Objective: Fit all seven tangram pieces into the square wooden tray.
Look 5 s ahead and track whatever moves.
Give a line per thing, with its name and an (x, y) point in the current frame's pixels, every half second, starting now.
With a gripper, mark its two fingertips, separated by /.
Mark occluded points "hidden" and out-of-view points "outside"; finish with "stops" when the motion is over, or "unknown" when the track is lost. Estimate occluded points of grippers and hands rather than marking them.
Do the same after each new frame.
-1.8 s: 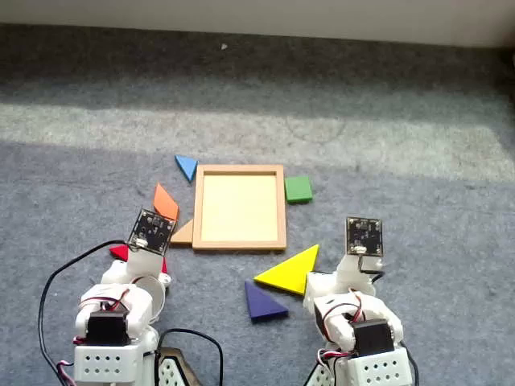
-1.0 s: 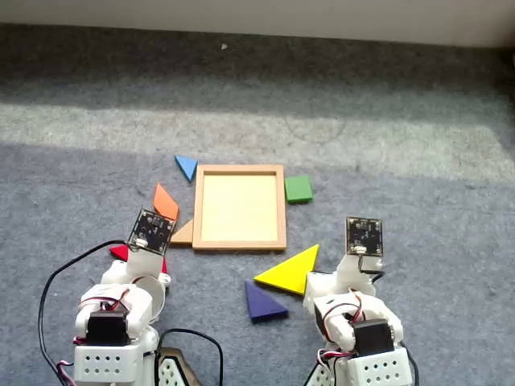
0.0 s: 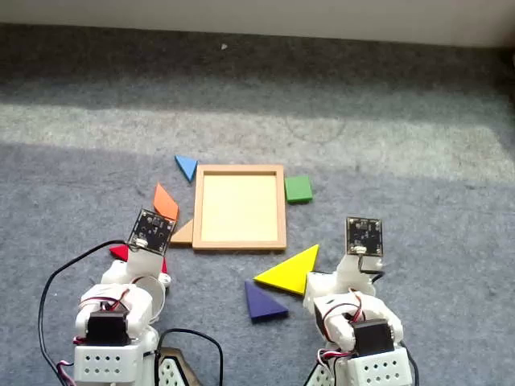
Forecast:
large yellow triangle: (293, 273) (293, 273) (293, 273) (293, 273) (293, 273) (293, 273) (293, 273) (302, 269) (348, 254) (364, 250) (369, 250)
right gripper: (333, 275)/(341, 275) (333, 275)/(341, 275) (329, 276)/(337, 276) (351, 258)/(358, 260) (340, 218)/(354, 218) (302, 247)/(315, 247) (269, 278)/(280, 277) (272, 287)/(283, 286) (319, 266)/(329, 265) (347, 255)/(359, 256) (359, 249)/(375, 253)

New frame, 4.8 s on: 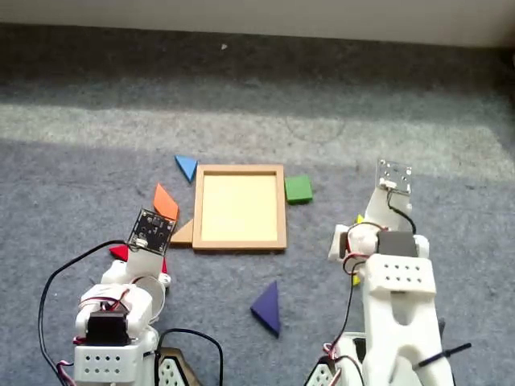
large yellow triangle: (369, 250) (369, 250) (369, 250) (368, 250) (368, 250) (365, 250) (341, 240) (303, 224) (264, 208) (234, 198) (218, 203)
right gripper: (360, 250)/(373, 253) (357, 248)/(378, 253) (354, 246)/(384, 253) (352, 246)/(387, 253) (351, 249)/(385, 256) (350, 248)/(382, 255) (327, 239)/(358, 244) (289, 225)/(319, 226) (251, 211)/(281, 209) (221, 200)/(251, 199) (205, 204)/(235, 203)

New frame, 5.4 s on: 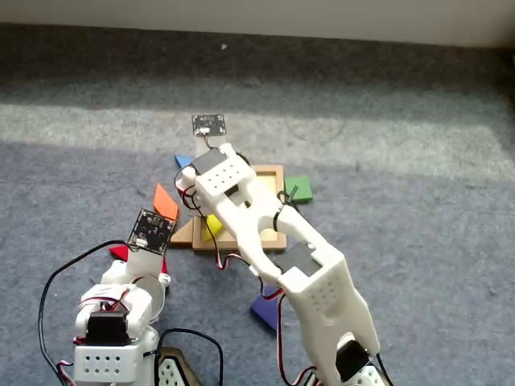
left gripper: (134, 262)/(142, 264) (134, 262)/(142, 264) (134, 262)/(142, 264) (134, 262)/(142, 264) (134, 262)/(142, 264) (134, 262)/(142, 264) (134, 262)/(142, 264) (131, 244)/(139, 246) (128, 226)/(135, 229) (117, 218)/(126, 221) (105, 247)/(152, 257)
right gripper: (202, 210)/(232, 207) (215, 209)/(244, 206) (228, 209)/(256, 205) (236, 208)/(263, 204) (236, 208)/(264, 202) (259, 213)/(284, 209) (315, 228)/(332, 228) (312, 228)/(325, 228) (309, 229)/(319, 229) (306, 230)/(315, 230) (306, 232)/(315, 232)

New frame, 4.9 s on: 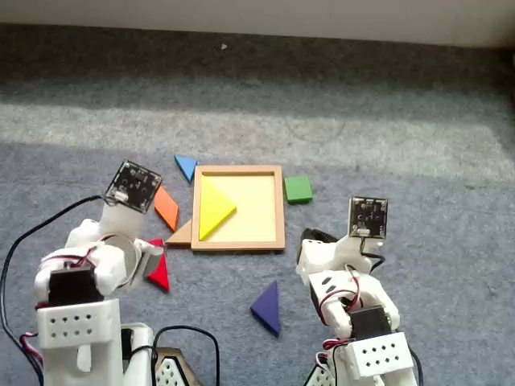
large red triangle: (147, 259) (147, 259) (145, 254) (139, 243) (138, 239) stops
left gripper: (105, 245)/(150, 256) (110, 258)/(169, 263) (114, 257)/(173, 261) (118, 240)/(160, 251) (119, 227)/(153, 257) (115, 221)/(159, 247) (115, 227)/(164, 239) (115, 228)/(168, 234) (116, 231)/(169, 239) (116, 233)/(166, 241) (116, 232)/(165, 240)

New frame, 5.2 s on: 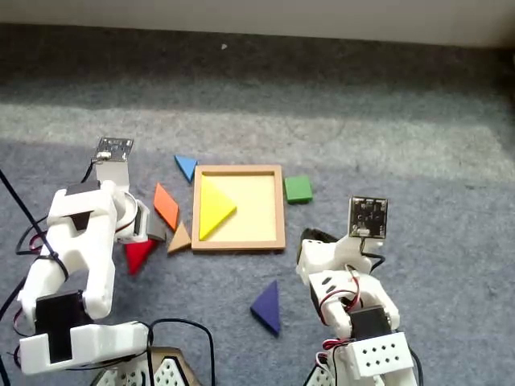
large red triangle: (135, 237) (135, 236) (134, 234) (135, 229) (135, 229) (134, 229) (134, 229) (134, 230) (134, 230) (140, 220) (146, 207)
orange parallelogram: (166, 207) (166, 207) (166, 207) (166, 207) (166, 206) (167, 206) (167, 206) (167, 206) (167, 206) (171, 200) (177, 194)
left gripper: (117, 232)/(165, 240) (117, 229)/(160, 236) (117, 226)/(156, 232) (117, 220)/(155, 227) (117, 222)/(163, 231) (118, 224)/(165, 234) (119, 222)/(160, 233) (119, 220)/(160, 229) (116, 227)/(168, 239) (124, 224)/(164, 237) (129, 215)/(159, 227)

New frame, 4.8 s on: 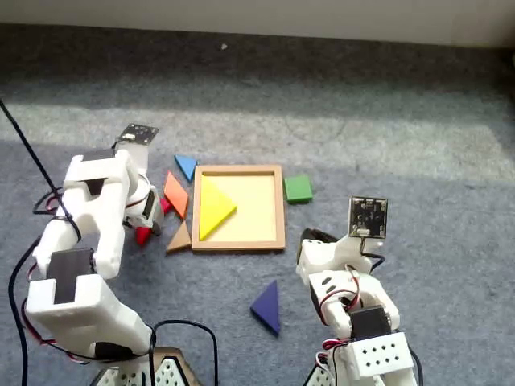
large red triangle: (146, 210) (146, 203) (146, 203) (146, 203) (145, 210) (141, 222) (136, 236) (134, 241) (131, 242) (135, 261) (133, 261)
orange parallelogram: (176, 195) (178, 193) (178, 193) (182, 183) stops
left gripper: (132, 220)/(159, 234) (124, 207)/(159, 216) (128, 209)/(175, 215) (130, 193)/(175, 199) (135, 192)/(167, 200) (138, 191)/(159, 199) (130, 197)/(153, 206) (121, 225)/(171, 237) (117, 231)/(162, 243) (134, 235)/(157, 244) (125, 244)/(161, 258)

